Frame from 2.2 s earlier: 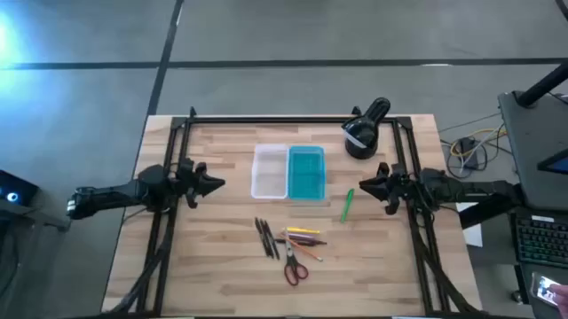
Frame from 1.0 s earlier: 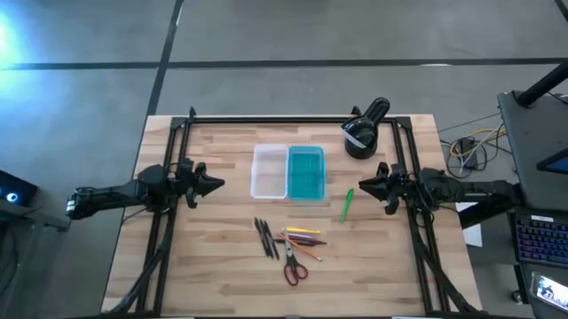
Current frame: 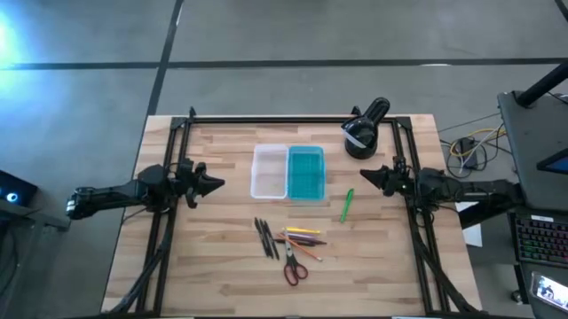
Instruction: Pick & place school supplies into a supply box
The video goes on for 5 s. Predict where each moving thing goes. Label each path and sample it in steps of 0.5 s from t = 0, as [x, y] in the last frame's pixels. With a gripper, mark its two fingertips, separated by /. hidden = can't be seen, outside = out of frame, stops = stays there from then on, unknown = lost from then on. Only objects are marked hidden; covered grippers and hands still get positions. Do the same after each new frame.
green pen: [347, 206] [347, 206] [347, 206] [347, 206] [345, 204] [337, 199] [329, 193] [277, 171] [262, 179] stops
robot's left gripper: [226, 184]/[226, 184] [223, 174]/[223, 174] [222, 166]/[222, 166] [223, 166]/[223, 166] [223, 167]/[223, 167] [223, 167]/[223, 167] [223, 167]/[223, 167] [223, 167]/[223, 167] [223, 168]/[223, 168] [225, 173]/[225, 173] [229, 180]/[229, 180]
robot's right gripper: [360, 172]/[359, 171] [364, 156]/[363, 156] [354, 186]/[358, 187] [347, 202]/[358, 203] [345, 204]/[357, 206] [347, 204]/[349, 204] [319, 189]/[319, 189] [275, 169]/[275, 169] [269, 165]/[277, 164] [288, 167]/[298, 161] [309, 183]/[317, 174]

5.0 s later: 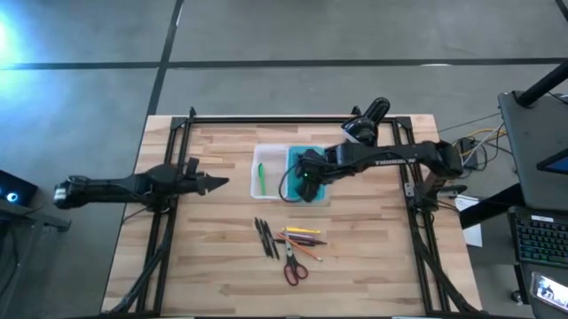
black pen: [262, 237] [262, 237] [262, 237] [262, 237] [261, 237] [260, 237] [259, 234] [259, 230] [260, 217] [266, 189] [263, 179]
robot's left gripper: [229, 180]/[229, 180] [245, 206]/[245, 206] [261, 228]/[260, 230] [265, 231]/[260, 237] [264, 229]/[260, 234] [259, 228]/[255, 234] [258, 232]/[255, 236] [254, 232]/[254, 233] [261, 210]/[261, 210] [265, 188]/[266, 188] [266, 177]/[267, 177]
robot's right gripper: [309, 183]/[317, 174] [334, 191]/[340, 181] [351, 195]/[357, 185] [358, 202]/[363, 191] [358, 199]/[364, 188] [359, 200]/[364, 189] [358, 200]/[363, 189] [357, 200]/[362, 190] [356, 180]/[366, 175] [356, 183]/[365, 178] [352, 186]/[362, 182]

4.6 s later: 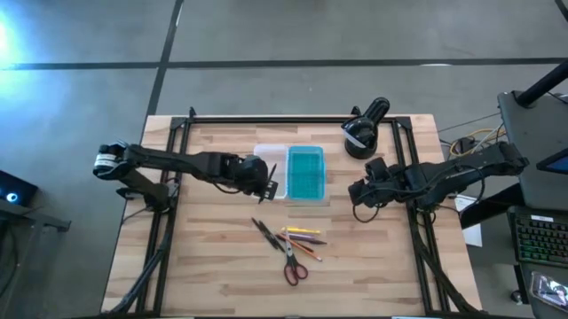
black pen: [267, 183] [262, 178] [258, 173] stops
robot's left gripper: [266, 188]/[267, 188] [262, 174]/[263, 174] [260, 179]/[261, 179] [258, 177]/[261, 176] [286, 205]/[286, 209] [269, 219]/[270, 223] [239, 224]/[239, 228] [225, 223]/[224, 227] stops
robot's right gripper: [355, 183]/[365, 178] [351, 186]/[362, 182] [351, 186]/[362, 182] [351, 185]/[361, 181] [352, 188]/[361, 182] [333, 206]/[341, 201] [307, 242]/[317, 236] [292, 283]/[304, 277] [290, 277]/[302, 272] [292, 272]/[299, 269] [297, 272]/[302, 270]

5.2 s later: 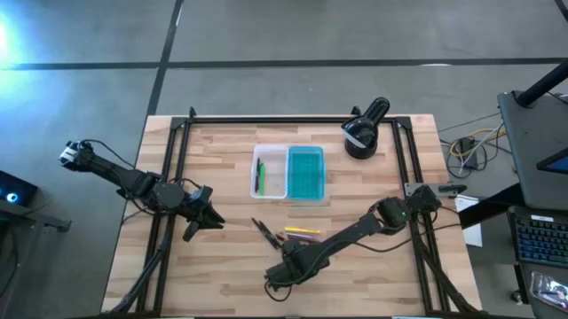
green pen: [262, 179] [262, 179] [262, 179] hidden hidden hidden hidden [268, 191] stops
black pen: [257, 175] [257, 175] [257, 175] hidden hidden hidden hidden hidden hidden [264, 188] [264, 188]
red-handled scissors: [290, 261] [278, 264] [266, 212] [269, 176] [272, 178] [275, 182] [277, 186] stops
robot's left gripper: [224, 222]/[223, 226] [224, 222]/[223, 226] [223, 221]/[222, 225] [222, 217]/[220, 220] [224, 209]/[224, 212] [224, 209]/[224, 212] [225, 208]/[224, 211] [225, 208]/[224, 211] [225, 208]/[224, 211] [225, 206]/[225, 210] [226, 196]/[226, 199]
robot's right gripper: [298, 273]/[301, 272] [283, 279]/[286, 277] [265, 211]/[268, 210] [272, 178]/[274, 177] [272, 186]/[275, 185] [275, 193]/[278, 191] [277, 197]/[282, 194] [284, 197]/[289, 190] [313, 243]/[315, 234] [313, 234]/[315, 226] [310, 234]/[311, 227]

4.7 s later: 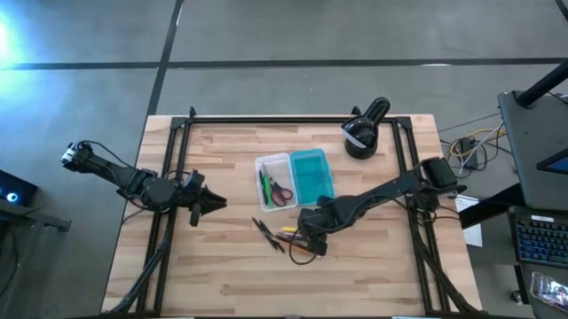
yellow pen: [303, 230] [302, 230] [301, 230] [298, 221] [286, 192] [282, 186] stops
robot's right gripper: [312, 234]/[314, 226] [309, 234]/[310, 227] [308, 233]/[308, 229] [307, 236]/[307, 236] [276, 193]/[276, 193] [278, 189]/[282, 189] [295, 215]/[299, 207] [320, 244]/[323, 237] [319, 249]/[321, 240] [316, 250]/[318, 240] [319, 245]/[319, 240]

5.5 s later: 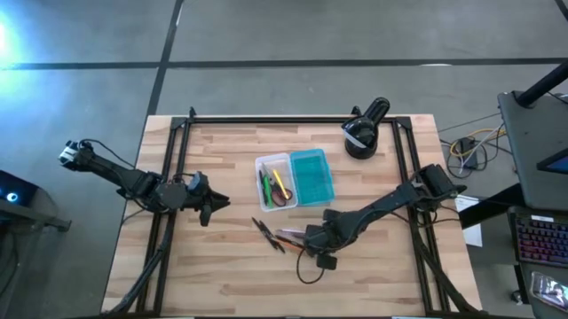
dark purple pen: [308, 240] [292, 215] [277, 191] [276, 191] [276, 191] [276, 191] [276, 191] [276, 191] hidden [276, 191] [276, 191]
lavender pen: [295, 231] [295, 231] [295, 231] [295, 231] [295, 231] [295, 231] [289, 217] [276, 192] [270, 187] stops
robot's right gripper: [323, 243]/[323, 242] [282, 204]/[283, 204] [277, 198]/[283, 196] [300, 243]/[302, 231] [298, 239]/[301, 229] [302, 236]/[303, 231] [296, 238]/[296, 237] [277, 191]/[278, 191] [283, 208]/[287, 201] [278, 210]/[282, 204] [270, 211]/[272, 208]

